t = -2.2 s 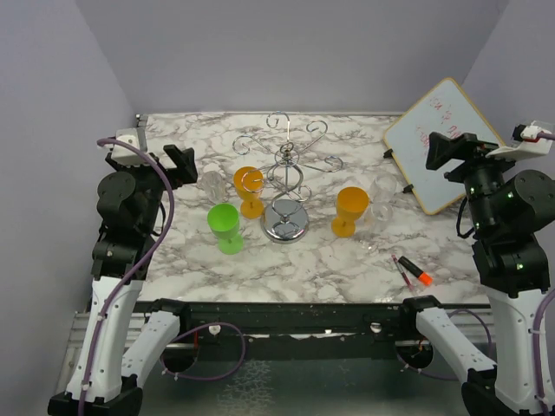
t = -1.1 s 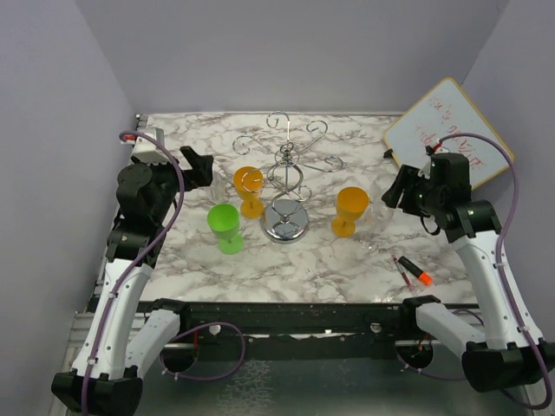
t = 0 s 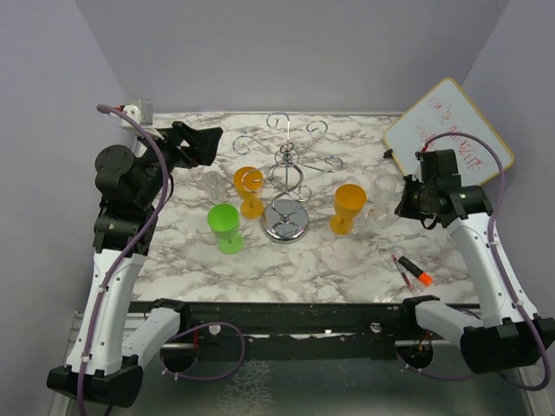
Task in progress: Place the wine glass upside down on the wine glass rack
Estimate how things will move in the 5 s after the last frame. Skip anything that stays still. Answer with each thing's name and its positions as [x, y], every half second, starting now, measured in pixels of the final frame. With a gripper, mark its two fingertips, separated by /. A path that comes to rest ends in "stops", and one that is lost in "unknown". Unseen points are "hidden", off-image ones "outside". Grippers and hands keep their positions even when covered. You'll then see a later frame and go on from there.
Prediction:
clear wine glass: [376, 221] [388, 204] [394, 176] [402, 137] [406, 120] [397, 122] [394, 127] [392, 133] [389, 137] [367, 156] [357, 188]
robot's left gripper: [191, 126]/[220, 127] [202, 116]/[229, 123] [225, 114]/[244, 120] [294, 107]/[308, 110] [334, 114]/[344, 109] [353, 106]/[359, 106] [366, 100]/[368, 102] [383, 109]/[384, 111] [383, 116]/[383, 116] [377, 148]/[377, 148] [371, 184]/[371, 184]
robot's right gripper: [399, 212]/[400, 212] [415, 200]/[416, 200] [423, 183]/[423, 183] [432, 138]/[432, 139] [439, 134]/[439, 133] [424, 134]/[424, 134] [417, 138]/[417, 138] [415, 140]/[415, 139] [413, 150]/[424, 147] [429, 167]/[457, 163] [389, 160]/[401, 155]

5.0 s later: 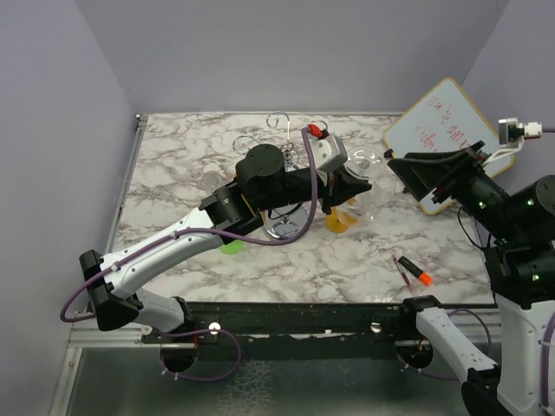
clear wine glass: [356, 187] [358, 192] [354, 197] [354, 202] [321, 214] [298, 213] [278, 209] [258, 205] [261, 204] stops
robot's left gripper: [372, 183]/[372, 183] [372, 191]/[372, 191] [369, 192]/[372, 202] [369, 196]/[369, 196] [340, 212]/[340, 212] [283, 202]/[283, 202] [271, 195]/[271, 195] [266, 193]/[266, 193] [268, 189]/[268, 189] stops
robot's right gripper: [391, 159]/[405, 154] [379, 166]/[380, 168] [372, 171]/[372, 171] [375, 168]/[374, 172] [380, 156]/[384, 170] [386, 150]/[397, 166] [385, 152]/[396, 167] [380, 152]/[391, 166] [354, 151]/[364, 160] [335, 130]/[342, 140] [322, 129]/[324, 132]

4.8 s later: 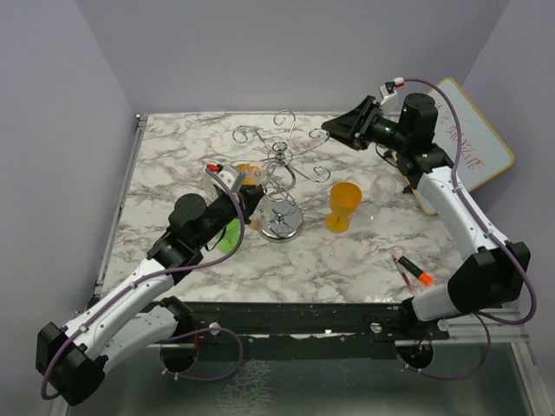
clear wine glass: [262, 200] [262, 200] [263, 196] [266, 187] [266, 179] [270, 176] [274, 172] [280, 172] [277, 168] [270, 160] [267, 164]
chrome wine glass rack: [280, 181] [281, 181] [284, 177] [292, 173] [303, 168] stops
robot's left gripper: [266, 188]/[266, 188] [264, 186]/[264, 186] [266, 184]/[266, 184] [270, 175]/[270, 175] [270, 172]/[270, 172] [276, 169]/[276, 169] [280, 166]/[280, 166] [286, 164]/[286, 164] [286, 155]/[286, 155] [276, 148]/[276, 148] [269, 150]/[269, 150]
robot's right gripper: [323, 126]/[327, 133] [324, 128]/[324, 129] [334, 128]/[334, 128] [340, 126]/[341, 127] [356, 123]/[356, 123] [352, 116]/[355, 122] [348, 115]/[353, 124] [361, 104]/[373, 121] [374, 112]/[387, 129] [372, 117]/[385, 134] [372, 122]/[385, 138]

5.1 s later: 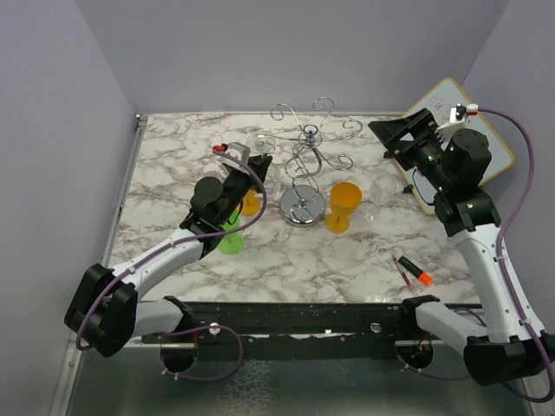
green wine glass: [225, 227] [225, 227] [225, 227] [225, 227] [225, 227] [229, 227] [247, 224] [275, 200] [321, 158] [373, 116] [395, 112]
robot's left gripper: [270, 155]/[270, 155] [266, 163]/[278, 170] [248, 170]/[273, 182] [232, 191]/[252, 193] [229, 213]/[239, 212] [237, 222]/[239, 222] [250, 213]/[250, 213] [270, 221]/[270, 221] [286, 136]/[286, 136] [359, 123]/[359, 123] [379, 125]/[379, 125]
robot's right gripper: [372, 124]/[385, 140] [373, 127]/[385, 143] [376, 133]/[389, 149] [378, 158]/[395, 172] [381, 166]/[399, 179] [379, 170]/[398, 183] [379, 174]/[397, 186] [380, 172]/[400, 182] [385, 166]/[400, 165] [391, 148]/[391, 148] [425, 127]/[411, 130]

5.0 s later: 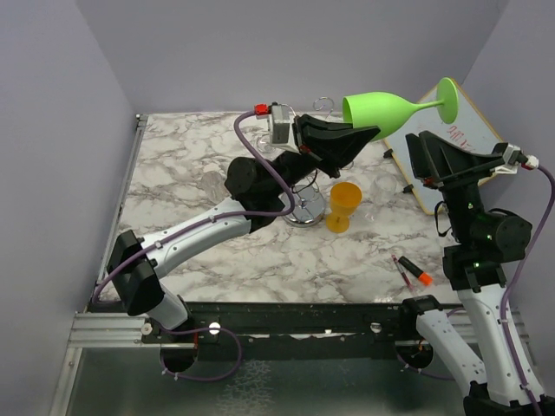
green wine glass: [395, 112] [398, 112] [398, 110] [396, 108] [397, 110] [401, 120] [398, 146] [396, 173] [393, 196] [391, 201] [392, 200]
robot's left gripper: [378, 124]/[378, 124] [381, 128]/[381, 128] [377, 120]/[377, 120] [383, 123]/[383, 123] [382, 130]/[382, 130] [386, 142]/[386, 142] [360, 158]/[369, 177] [326, 158]/[338, 184] [369, 159]/[380, 176] [379, 171]/[383, 175] [384, 182]/[385, 183]
robot's right gripper: [424, 129]/[410, 132] [428, 108]/[415, 114] [439, 112]/[426, 111] [433, 104]/[421, 103] [425, 101]/[421, 101] [421, 98]/[418, 98] [423, 111]/[422, 111] [407, 154]/[408, 152] [387, 181]/[389, 179] [383, 190]/[385, 187] [381, 188]/[382, 186]

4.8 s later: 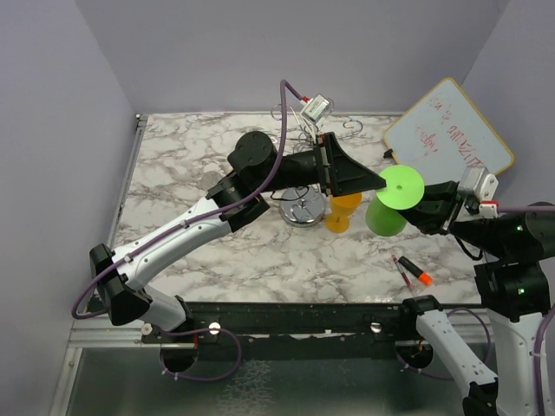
green wine glass: [392, 201] [391, 198] [368, 156] [346, 114] [279, 58] [235, 99] [245, 117] [258, 122] [268, 126] [276, 127] [284, 125]
robot's left gripper: [384, 179]/[386, 180] [384, 183]/[384, 183] [387, 178]/[387, 178] [361, 124]/[361, 124] [271, 59]/[271, 59] [235, 93]/[235, 93] [245, 109]/[245, 109] [255, 114]/[255, 114] [259, 113]/[259, 113] [268, 116]/[268, 116] [273, 106]/[273, 106]
robot's right gripper: [382, 189]/[384, 187] [379, 189]/[381, 186] [381, 197]/[393, 175] [407, 181]/[436, 157] [414, 171]/[444, 153] [409, 169]/[437, 156] [406, 173]/[431, 162] [397, 183]/[417, 174] [395, 185]/[414, 175] [394, 187]/[412, 177] [391, 186]/[409, 176]

